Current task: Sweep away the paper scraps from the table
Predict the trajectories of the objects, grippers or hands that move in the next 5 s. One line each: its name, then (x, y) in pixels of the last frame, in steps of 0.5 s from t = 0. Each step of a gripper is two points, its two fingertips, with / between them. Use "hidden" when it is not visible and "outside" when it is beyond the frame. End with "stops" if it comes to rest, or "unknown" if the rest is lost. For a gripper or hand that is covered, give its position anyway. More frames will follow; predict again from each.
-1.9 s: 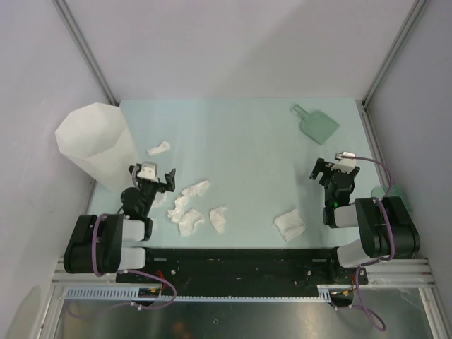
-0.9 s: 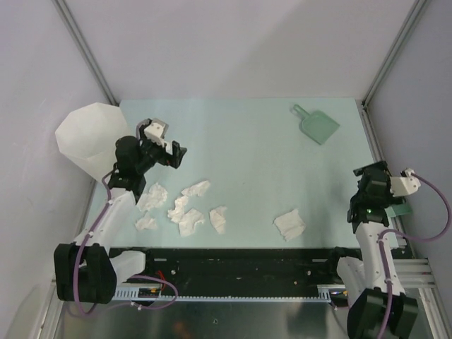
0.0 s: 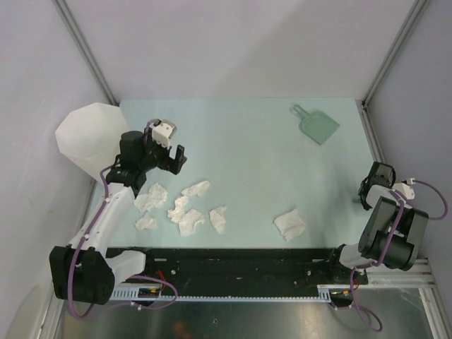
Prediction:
green dustpan: (317, 125) (317, 125) (317, 125) (317, 125) (316, 127) (275, 132) (208, 147) (203, 155) stops
green hand brush: hidden (320, 160) (301, 162) (300, 162) (300, 162) (300, 162) (300, 162) (300, 162) (300, 162) (300, 162) (286, 158)
robot's left gripper: (166, 146)/(186, 158) (165, 147)/(185, 159) (163, 145)/(184, 157) (163, 137)/(184, 150) (165, 135)/(186, 147) (163, 139)/(183, 152) (145, 139)/(168, 150) (145, 140)/(169, 152) (156, 141)/(177, 154) (160, 142)/(181, 156) (164, 143)/(184, 157)
robot's right gripper: (367, 198)/(369, 203) (317, 173)/(321, 175) (289, 180)/(311, 178) (296, 122)/(317, 118) (302, 133)/(303, 133) (260, 148)/(260, 148) (213, 167)/(213, 167) (206, 179)/(205, 157) (262, 149)/(284, 144) (289, 178)/(310, 180) (293, 180)/(294, 180)

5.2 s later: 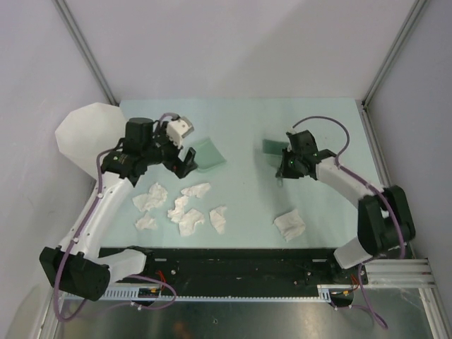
green hand brush: (276, 155) (228, 155) (205, 170) (194, 175) (210, 195) (227, 217) (249, 197) (285, 164) (291, 167) (287, 170) (283, 171)
robot's left gripper: (182, 148)/(198, 166) (191, 133)/(192, 162) (198, 163)/(188, 181) (199, 176)/(197, 178) (218, 175)/(218, 176) (230, 213)/(230, 214) (231, 210)/(230, 213) (203, 143)/(217, 167) (181, 160)/(191, 177) (178, 159)/(187, 173) (182, 141)/(192, 159)
robot's right gripper: (280, 176)/(280, 176) (233, 179)/(234, 179) (215, 196)/(216, 196) (206, 199)/(206, 198) (260, 168)/(275, 147) (244, 205)/(248, 183) (242, 197)/(242, 196) (303, 156)/(304, 156) (301, 160)/(302, 160) (298, 164)/(299, 164) (291, 163)/(292, 163)

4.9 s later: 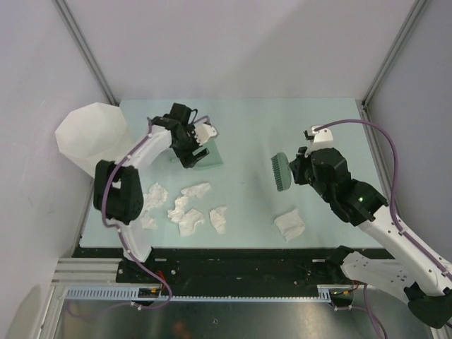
green dustpan: (201, 154) (201, 154) (201, 153) (185, 103) (142, 75) (141, 86) (141, 91) (137, 90) (136, 89) (139, 92) (139, 93)
green hand brush: (283, 171) (282, 172) (282, 171) (240, 149) (177, 125) (172, 149) (206, 157) (172, 170) (168, 198) (204, 172) (205, 212)
narrow white paper scrap: hidden (159, 148) (159, 148) (159, 148) (159, 149) (161, 151) (191, 153) stops
large crumpled paper scrap: (150, 198) (150, 198) (150, 198) (150, 198) (150, 198) (150, 198) (150, 198) (150, 198) (156, 193) (209, 168) (221, 162)
small crumpled paper scrap: (146, 223) (146, 223) (146, 223) (146, 223) (146, 223) (146, 223) (146, 223) (146, 223) (150, 219) (195, 191) (205, 185)
twisted white paper scrap: (178, 209) (178, 209) (178, 209) (178, 209) (178, 209) (178, 209) (178, 209) (178, 209) (182, 208) (203, 197) (206, 194)
elongated white paper scrap: (196, 190) (196, 190) (196, 190) (196, 190) (196, 190) (196, 190) (196, 190) (196, 190) (201, 189) (236, 183) (244, 182)
robot's left gripper: (184, 149)/(193, 166) (174, 151)/(184, 167) (179, 163)/(180, 164) (165, 120)/(168, 122) (127, 116)/(133, 118) (125, 126)/(131, 129) (123, 128)/(129, 131) (118, 127)/(124, 130) (118, 127)/(124, 130) (121, 129)/(127, 132) (121, 130)/(127, 132)
robot's right gripper: (292, 163)/(294, 163) (290, 163)/(291, 163) (291, 163)/(292, 163) (256, 139)/(257, 139) (184, 118)/(184, 119) (176, 145)/(177, 145) (235, 149)/(236, 150) (183, 161)/(183, 161) (184, 182)/(184, 182) (230, 154)/(231, 154) (203, 199)/(203, 199)

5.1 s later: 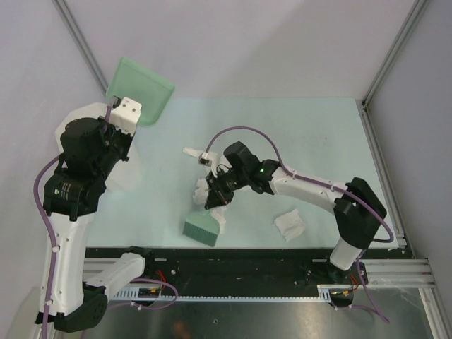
green dustpan: (139, 93) (155, 105) (182, 127) (222, 194) (227, 228) (232, 223) (232, 210) (206, 200) (188, 205) (199, 196) (205, 179)
green hand brush: (203, 226) (236, 215) (277, 214) (308, 210) (310, 216) (273, 217) (256, 201) (273, 180) (254, 190) (216, 187) (237, 174)
twisted white paper scrap: (206, 194) (209, 189) (214, 179) hidden (215, 179) (215, 179) hidden (215, 179) (213, 177) (208, 174) (208, 174)
elongated white paper scrap: (244, 182) (244, 182) (244, 182) (244, 182) (244, 182) (244, 182) (244, 182) (244, 182) (233, 184) (201, 186) (203, 172)
folded white paper scrap: hidden (207, 208) (217, 189) hidden hidden hidden hidden (218, 187) (218, 187) (219, 185) hidden
tapered white paper scrap: (218, 219) (229, 204) (237, 197) (238, 196) (238, 196) (238, 196) (238, 196) (238, 196) (229, 198) (203, 200) (206, 186)
square white paper scrap: (290, 225) (290, 225) (290, 225) (290, 225) (286, 225) (259, 223) (225, 211) (199, 202) (183, 206) (193, 199) (199, 184)
robot's left gripper: (122, 130)/(128, 132) (127, 135)/(132, 137) (154, 153)/(158, 156) (189, 207)/(190, 212) (199, 224)/(199, 229) (203, 225)/(203, 229) (202, 214)/(203, 218) (170, 214)/(172, 218) (158, 216)/(160, 220) (172, 209)/(173, 213) (181, 199)/(182, 203)
robot's right gripper: (206, 206)/(207, 205) (228, 172)/(229, 172) (284, 191)/(285, 191) (319, 195)/(320, 196) (322, 198)/(323, 198) (254, 199)/(255, 198) (268, 187)/(269, 187) (279, 173)/(280, 173) (260, 175)/(261, 175) (213, 178)/(214, 177) (246, 158)/(247, 158)

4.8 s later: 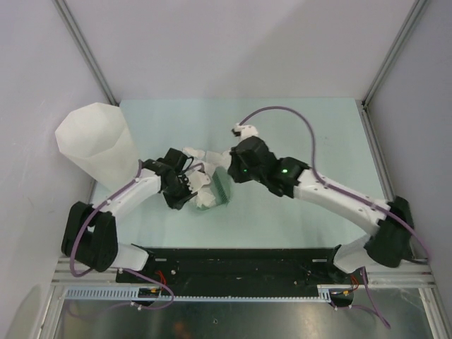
green dustpan: (206, 191) (202, 154) (145, 88) (76, 92) (50, 113) (40, 106) (82, 87) (143, 78) (175, 135) (193, 181) (178, 208)
green hand brush: (223, 184) (267, 151) (269, 163) (268, 170) (267, 172) (268, 171) (239, 156) (200, 137) (222, 152) (239, 153) (254, 178)
narrow white paper scrap: (194, 153) hidden (194, 153) (194, 153) (194, 153) (194, 153) (194, 153) (195, 153) (224, 160) (234, 162) (234, 162)
large crumpled paper scrap: (221, 160) (221, 160) (221, 160) (221, 160) (221, 160) (221, 160) (221, 160) (222, 160) (241, 162) (255, 163) (256, 163)
twisted white paper scrap: (208, 174) (208, 174) (208, 174) (208, 174) (208, 174) (208, 174) (208, 174) (208, 174) (212, 178) (216, 179) (217, 179)
elongated white paper scrap: (203, 179) (203, 155) (146, 93) hidden hidden hidden hidden hidden hidden hidden hidden
folded white paper scrap: hidden (220, 186) (220, 186) (220, 186) (220, 186) (220, 186) (220, 186) (221, 186) (223, 189) (226, 195) (226, 196)
tapered white paper scrap: (207, 196) (205, 162) (152, 101) hidden hidden hidden hidden hidden hidden hidden hidden
square white paper scrap: (200, 194) (196, 160) (141, 101) hidden hidden hidden hidden hidden hidden hidden hidden
robot's left gripper: (178, 204)/(180, 208) (178, 175)/(180, 178) (127, 124)/(133, 126) (55, 132)/(61, 134) (18, 145)/(21, 151) (12, 123)/(14, 130) (33, 72)/(37, 77) (115, 108)/(120, 112) (150, 162)/(154, 166) (165, 198)/(167, 202) (149, 218)/(151, 222)
robot's right gripper: (231, 170)/(232, 170) (280, 144)/(282, 144) (279, 155)/(280, 155) (278, 161)/(279, 161) (277, 164)/(278, 164) (278, 163)/(279, 163) (242, 155)/(243, 155) (215, 131)/(215, 132) (226, 148)/(227, 148) (253, 141)/(254, 142) (260, 167)/(262, 167)

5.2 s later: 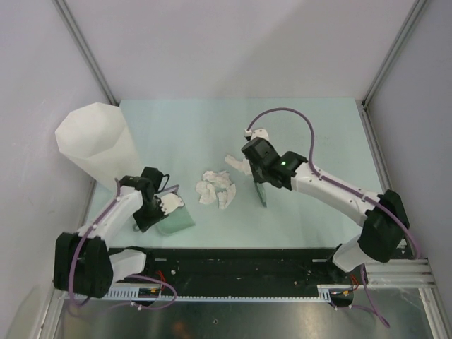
green dustpan: (172, 217) (181, 205) (192, 195) (192, 161) (136, 97) (71, 94) (56, 121) (61, 110) (71, 73) (125, 109) (169, 156)
green hand brush: (259, 189) (230, 198) (214, 185) (265, 141) (279, 153) (277, 156) (269, 158) (264, 158) hidden hidden hidden
narrow white paper scrap: (234, 162) hidden hidden (234, 162) (234, 162) (234, 162) (234, 162) (234, 162) hidden hidden (249, 173)
small crumpled paper scrap: (206, 191) (202, 193) (191, 195) (188, 160) (131, 90) (71, 86) hidden hidden hidden hidden hidden
twisted white paper scrap: (217, 179) (214, 179) (216, 182) (216, 182) (216, 182) (216, 182) (216, 182) (216, 182) (216, 182) (220, 189) (225, 198)
folded white paper scrap: (226, 196) (217, 201) (198, 200) (201, 164) (148, 101) (95, 97) hidden hidden hidden hidden hidden
robot's left gripper: (142, 226)/(144, 230) (153, 215)/(154, 218) (165, 213)/(167, 216) (178, 184)/(180, 187) (126, 124)/(132, 127) (43, 134)/(50, 138) (26, 138)/(29, 144) (34, 125)/(34, 132) (12, 85)/(19, 90) (109, 139)/(114, 143) (147, 189)/(150, 192)
robot's right gripper: (259, 173)/(260, 173) (218, 186)/(219, 185) (207, 177)/(208, 177) (290, 134)/(291, 134) (296, 149)/(297, 149) (290, 150)/(291, 150) (284, 151)/(285, 151) (279, 152)/(280, 151) (235, 149)/(236, 149) (211, 166)/(211, 165) (220, 202)/(220, 201)

